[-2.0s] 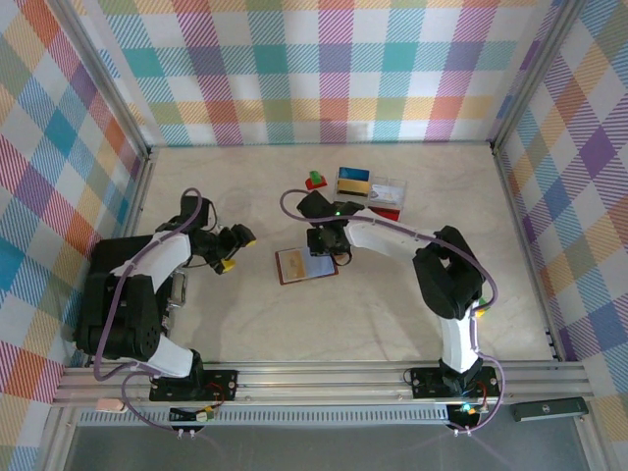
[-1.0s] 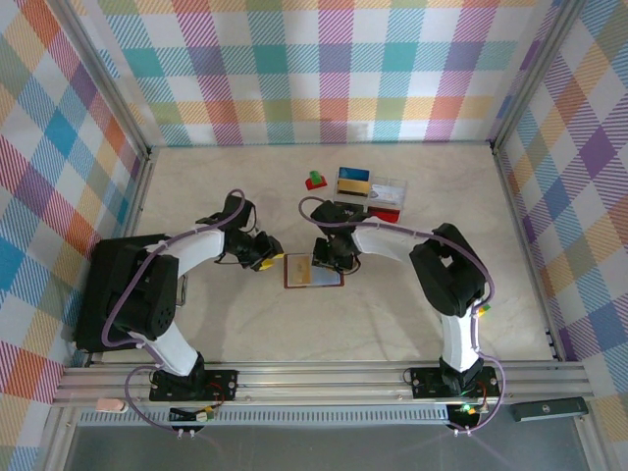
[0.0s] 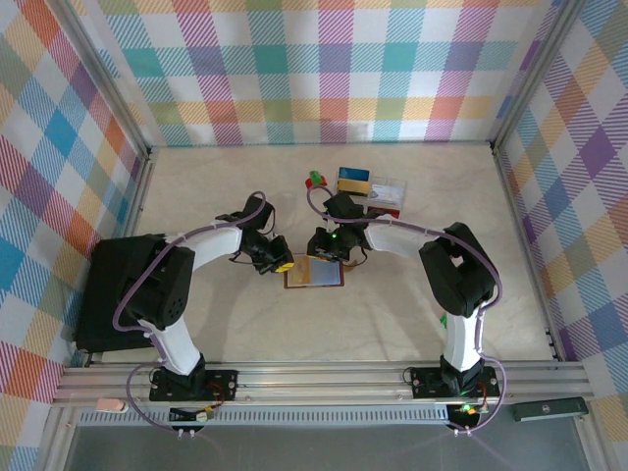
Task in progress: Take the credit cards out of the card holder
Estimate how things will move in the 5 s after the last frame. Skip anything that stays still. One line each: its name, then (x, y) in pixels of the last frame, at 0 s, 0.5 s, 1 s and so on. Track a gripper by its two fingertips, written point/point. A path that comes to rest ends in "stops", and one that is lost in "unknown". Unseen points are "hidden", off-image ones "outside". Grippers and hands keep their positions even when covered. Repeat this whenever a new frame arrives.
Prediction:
robot's right gripper: (310, 254)/(315, 256) (310, 257)/(314, 259) (308, 260)/(312, 261) (309, 268)/(312, 269) (309, 269)/(312, 270) (308, 267)/(312, 268) (307, 269)/(310, 270) (308, 269)/(308, 269) (313, 267)/(313, 267) stops

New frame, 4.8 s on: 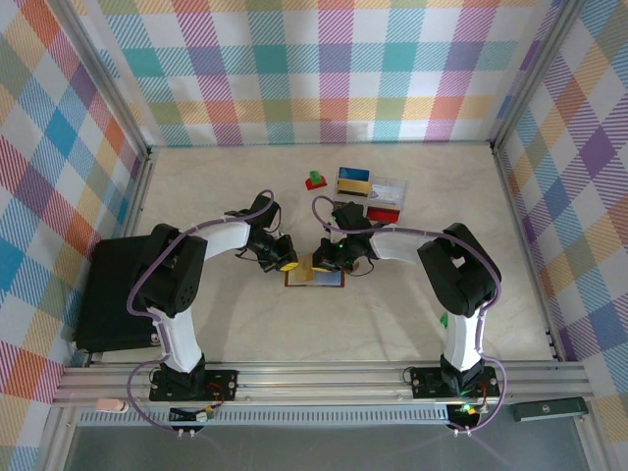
gold credit card: (304, 268) (306, 269) (310, 268) (322, 262) (321, 238) (317, 213) (315, 200) (315, 196) (314, 196) (326, 190) (339, 183)
robot's left gripper: (295, 266)/(296, 265) (295, 266)/(295, 266) (293, 265)/(294, 265) (290, 259)/(296, 256) (284, 237)/(298, 227) (297, 217)/(311, 205) (309, 203)/(312, 200) (312, 196)/(312, 196) (308, 198)/(310, 196) (245, 216)/(264, 198) (218, 216)/(245, 198)
robot's right gripper: (314, 266)/(314, 266) (315, 267)/(316, 268) (320, 267)/(320, 267) (330, 263)/(330, 263) (336, 247)/(336, 247) (327, 211)/(327, 211) (325, 202)/(325, 202) (322, 197)/(324, 200) (321, 198)/(321, 198) (341, 184)/(341, 184) (355, 166)/(355, 165)

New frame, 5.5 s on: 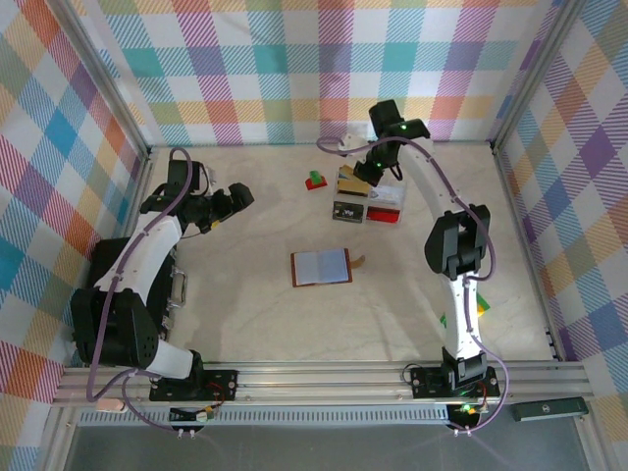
robot's left gripper: (221, 217)/(248, 200) (222, 219)/(249, 201) (223, 219)/(249, 201) (223, 219)/(249, 202) (223, 220)/(250, 202) (243, 237)/(267, 222) (287, 263)/(301, 257) (297, 269)/(306, 265) (304, 268)/(310, 265) (311, 267)/(317, 264) (297, 247)/(307, 243)
robot's right gripper: (358, 175)/(358, 175) (360, 182)/(360, 182) (359, 183)/(359, 183) (357, 183)/(358, 180) (353, 179)/(357, 173) (350, 197)/(368, 195) (327, 243)/(341, 246) (331, 258)/(345, 262) (332, 259)/(345, 263) (333, 259)/(345, 263) (335, 242)/(351, 248)

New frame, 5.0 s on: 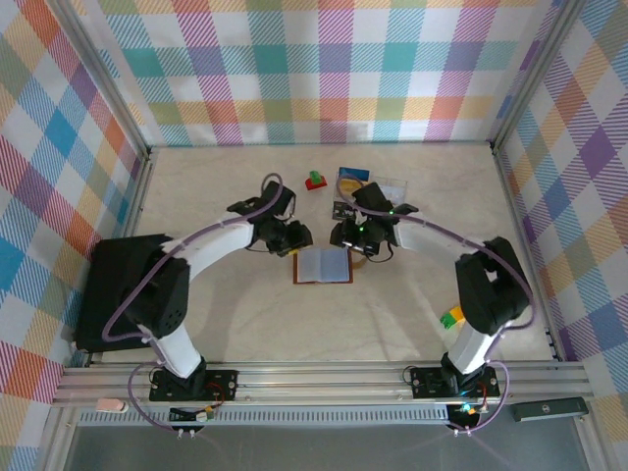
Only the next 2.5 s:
robot's left gripper: (297, 248)/(308, 244) (224, 204)/(260, 195) (193, 217)/(231, 212) (183, 237)/(219, 231) (200, 240)/(232, 237) (200, 230)/(232, 228)
robot's right gripper: (334, 243)/(351, 248) (385, 195)/(422, 199) (436, 225)/(471, 235) (427, 228)/(461, 234) (420, 229)/(453, 232) (421, 224)/(454, 227)

